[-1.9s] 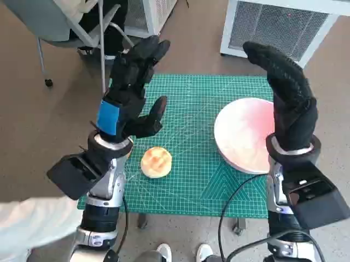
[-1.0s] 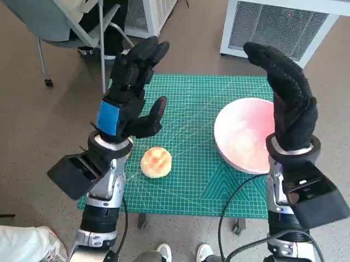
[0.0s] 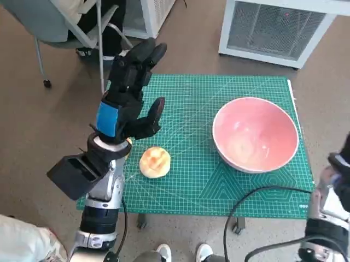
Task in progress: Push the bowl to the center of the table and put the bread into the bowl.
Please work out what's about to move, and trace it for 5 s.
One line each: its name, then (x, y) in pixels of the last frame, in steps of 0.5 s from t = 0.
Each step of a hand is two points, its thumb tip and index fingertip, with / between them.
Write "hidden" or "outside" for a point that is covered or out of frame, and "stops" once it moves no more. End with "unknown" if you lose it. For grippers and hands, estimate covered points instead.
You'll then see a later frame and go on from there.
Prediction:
pink bowl: (256, 135) (256, 135) (256, 135) (255, 134) (246, 131) (228, 127) (214, 127) stops
left: (162, 99)/(164, 45) (161, 99)/(164, 46) (160, 99)/(162, 45) (154, 97)/(156, 44) (148, 97)/(148, 44) (141, 99)/(138, 49) (137, 100)/(132, 51) (129, 101)/(120, 53) (121, 116)/(113, 71) (117, 135)/(111, 91) (118, 149)/(114, 105)
right: outside outside (349, 123)/(343, 111) (335, 115)/(318, 107) (316, 106)/(294, 101) (294, 97)/(272, 94) (277, 88)/(255, 87) (277, 83)/(255, 82) (300, 67)/(263, 46) (307, 73)/(255, 30) (291, 95)/(237, 44)

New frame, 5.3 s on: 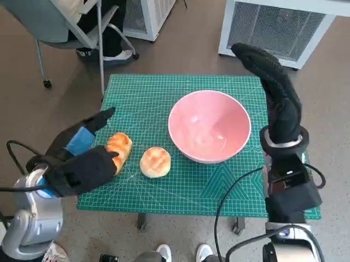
rectangular orange bread: (115, 153) (115, 153) (115, 153) (115, 153) (116, 151) (117, 145) (124, 121) (149, 95) (182, 87) (208, 107) (214, 124)
left: (118, 154)/(114, 109) (121, 163)/(121, 124) (123, 163)/(124, 127) (124, 161)/(127, 128) (123, 155)/(129, 128) (125, 147)/(131, 127) (134, 122)/(137, 100) (160, 104)/(167, 80) (191, 101)/(203, 78) (216, 119)/(231, 101) (216, 133)/(239, 109)
right: (286, 98)/(234, 47) (281, 99)/(231, 49) (281, 99)/(232, 48) (281, 99)/(232, 48) (282, 99)/(232, 48) (282, 99)/(233, 48) (283, 99)/(234, 49) (289, 101)/(239, 49) (293, 102)/(243, 50) (298, 103)/(247, 50) (305, 105)/(253, 50)

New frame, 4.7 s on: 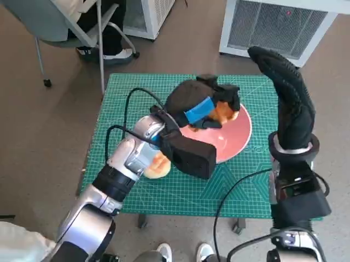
rectangular orange bread: (214, 114) (214, 133) (214, 137) (215, 136) (216, 133) (214, 139) stops
round bread bun: (156, 162) (156, 162) (156, 162) (156, 162) (156, 162) (156, 162) (156, 162) (157, 162) (159, 160) (157, 155) (148, 138)
left: (221, 126)/(237, 108) (211, 139)/(241, 109) (185, 134)/(211, 92) (156, 140)/(179, 94) (138, 154)/(162, 114) (137, 167)/(161, 130) (144, 175)/(167, 142) (150, 177)/(172, 145) (155, 177)/(176, 148) (154, 171)/(173, 147) (147, 155)/(164, 127)
right: (301, 104)/(250, 50) (308, 105)/(256, 50) (310, 108)/(259, 52) (314, 110)/(263, 53) (314, 110)/(263, 54) (314, 111)/(262, 55) (314, 111)/(261, 55) (314, 111)/(261, 55) stops

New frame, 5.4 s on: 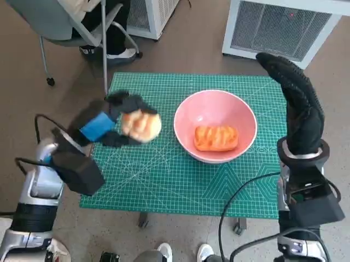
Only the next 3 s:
round bread bun: (141, 123) (178, 111) (206, 115) (206, 119) stops
left: (141, 142)/(156, 112) (176, 131)/(196, 100) (200, 132)/(227, 105) (205, 136)/(235, 106) (208, 121)/(232, 79) (207, 97)/(218, 41) (194, 83)/(188, 17)
right: (311, 111)/(258, 56) (303, 109)/(250, 57) (300, 107)/(246, 55) (304, 107)/(250, 54) (308, 108)/(254, 53) (312, 106)/(256, 50) (317, 102)/(260, 43)

